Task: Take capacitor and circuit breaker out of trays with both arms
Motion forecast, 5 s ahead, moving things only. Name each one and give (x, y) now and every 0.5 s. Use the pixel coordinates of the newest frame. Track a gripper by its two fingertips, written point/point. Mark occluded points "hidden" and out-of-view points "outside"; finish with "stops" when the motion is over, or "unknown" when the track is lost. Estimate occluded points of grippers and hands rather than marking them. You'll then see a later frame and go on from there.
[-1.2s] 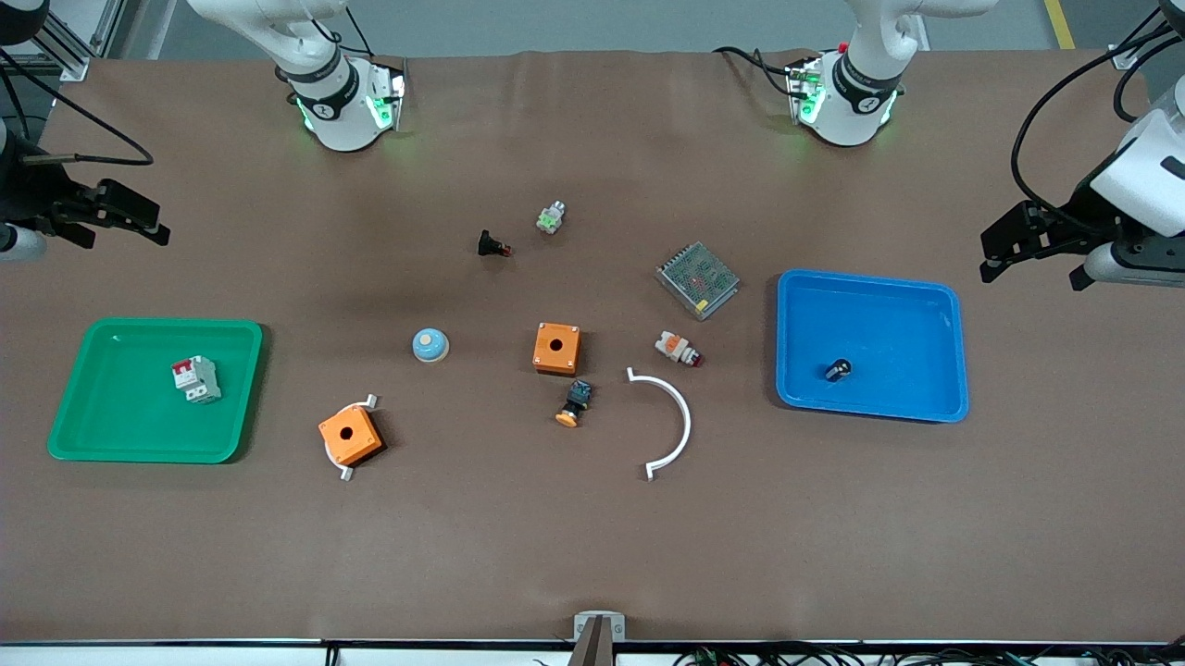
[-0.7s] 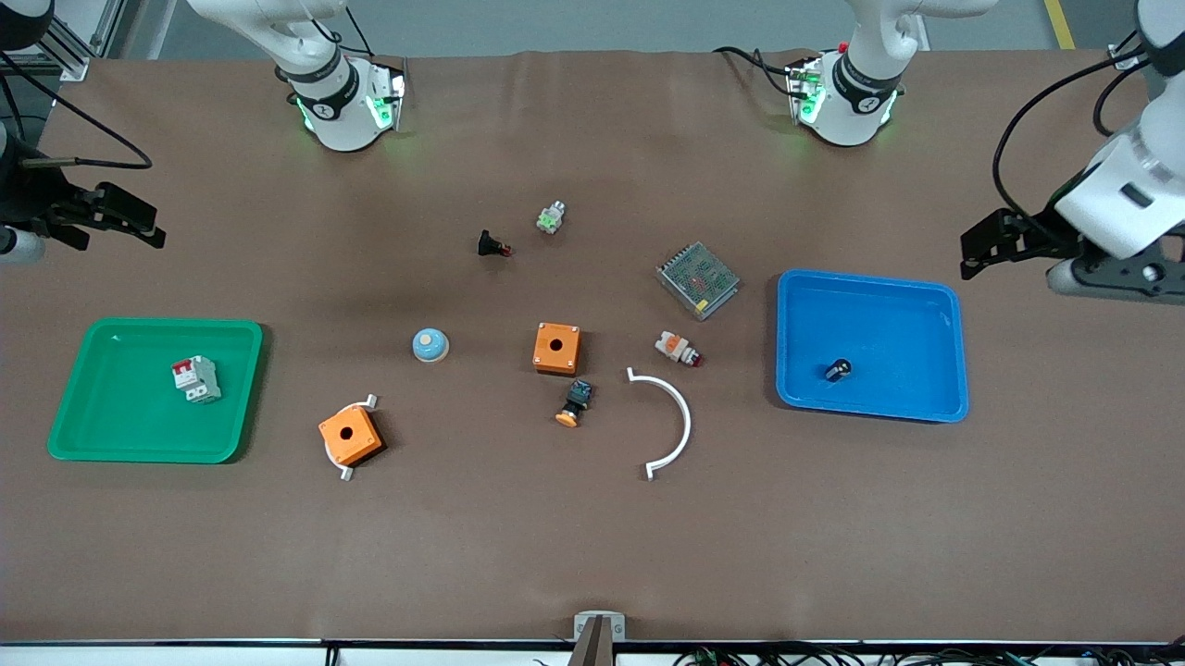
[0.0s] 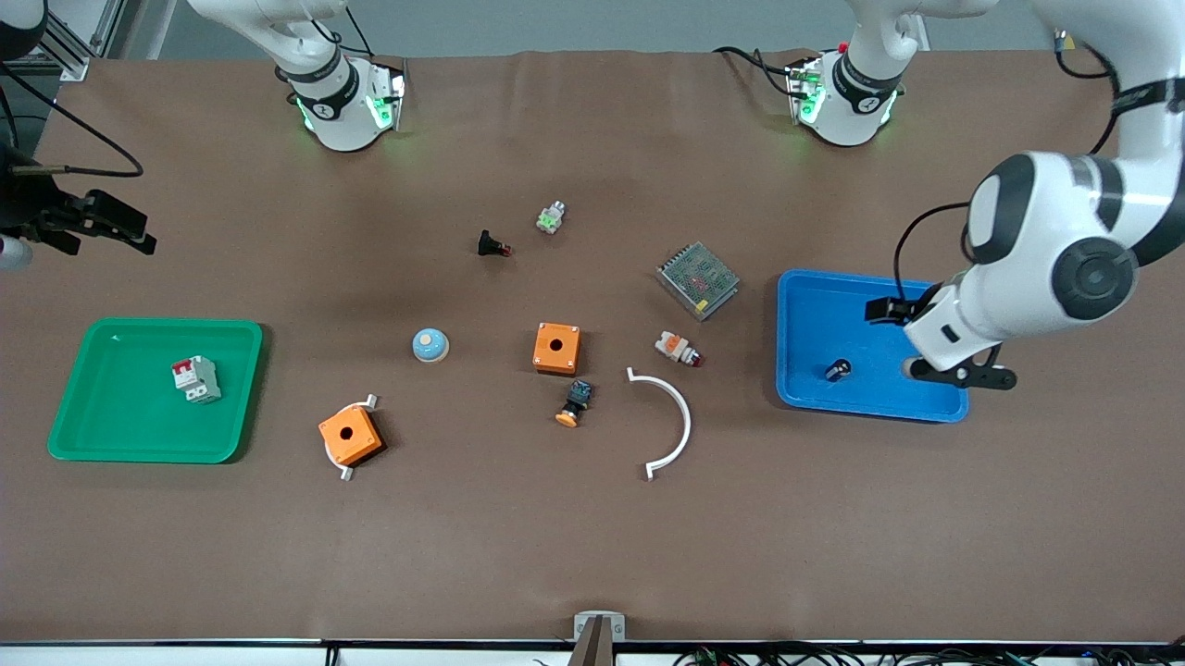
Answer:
small black capacitor: (839, 370) (839, 370) hidden hidden hidden hidden hidden hidden hidden hidden (633, 420)
white and red circuit breaker: (196, 379) (196, 379) (196, 379) (196, 379) (196, 379) (196, 379) (196, 379) (214, 381) (338, 378) (414, 381) (457, 386)
robot's left gripper: (875, 317)/(935, 323) (827, 353)/(879, 361) (810, 363)/(858, 372) (825, 365)/(854, 371) (822, 383)/(841, 385) (756, 403)/(776, 403) (668, 396)/(688, 395) (617, 394)/(636, 392) (621, 412)/(641, 410) (615, 438)/(666, 430) (689, 443)/(745, 429)
robot's right gripper: (82, 249)/(152, 248) (87, 325)/(150, 320) (124, 384)/(178, 371) (152, 396)/(201, 380) (152, 399)/(200, 382) (177, 391)/(211, 378) (189, 386)/(208, 378) (199, 388)/(222, 381) (330, 380)/(353, 380) (432, 385)/(453, 387) (456, 389)/(477, 391)

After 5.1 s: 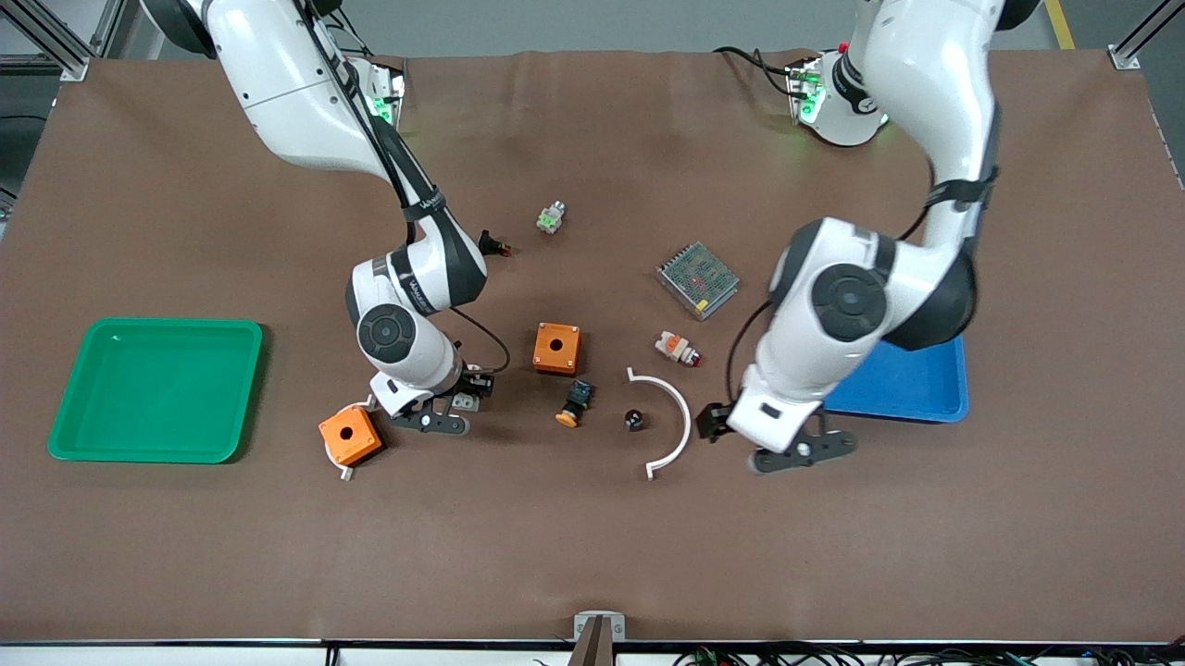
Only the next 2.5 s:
robot's left gripper: (712, 437)/(770, 424) (850, 389)/(915, 383) (926, 344)/(994, 340) (951, 284)/(1025, 283) (994, 267)/(1070, 267) (1005, 266)/(1087, 275)
robot's right gripper: (453, 389)/(480, 392) (400, 374)/(452, 382) (268, 333)/(328, 340) (132, 287)/(198, 290) (83, 233)/(154, 232) (71, 232)/(143, 231)

